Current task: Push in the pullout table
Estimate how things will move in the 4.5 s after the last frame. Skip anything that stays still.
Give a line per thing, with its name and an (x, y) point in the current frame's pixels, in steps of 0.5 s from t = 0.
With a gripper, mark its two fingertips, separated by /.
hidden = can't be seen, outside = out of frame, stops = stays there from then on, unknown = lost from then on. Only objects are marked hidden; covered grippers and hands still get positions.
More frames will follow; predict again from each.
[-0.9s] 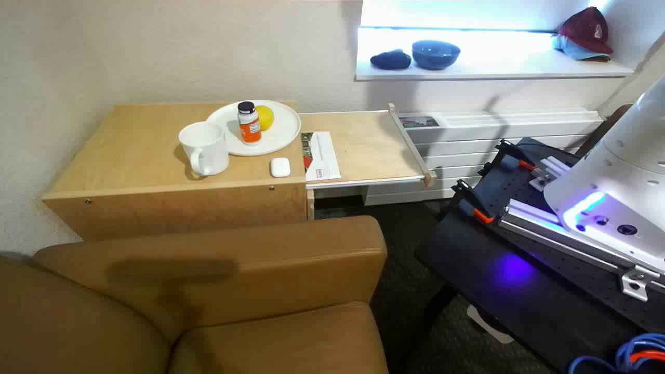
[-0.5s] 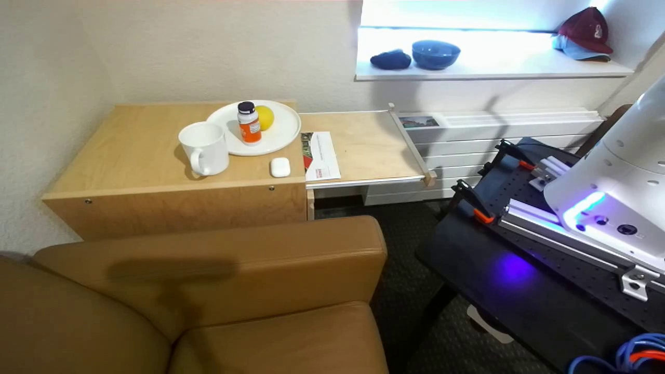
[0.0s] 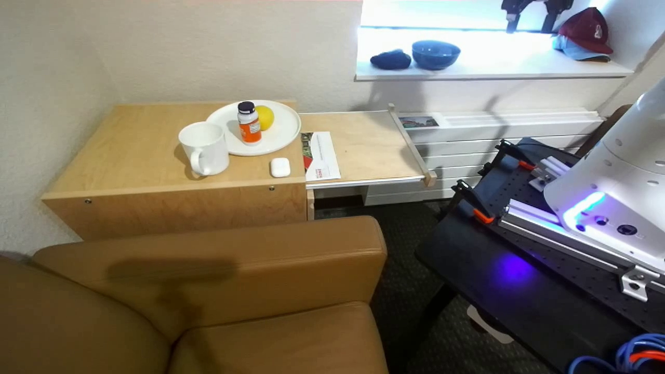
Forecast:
light wooden pullout table: (359, 146) (359, 146) (359, 146) (359, 146) (359, 146) (359, 146) (359, 146) (355, 146) (329, 148) (284, 150)
black two-finger gripper: (509, 32)/(544, 35) (485, 53)/(520, 57) (460, 74)/(496, 79) (455, 91)/(489, 97) (448, 109)/(482, 116) (429, 129)/(459, 137) (417, 139)/(445, 149) (404, 140)/(432, 150) (378, 146)/(407, 156) (345, 166)/(377, 171)

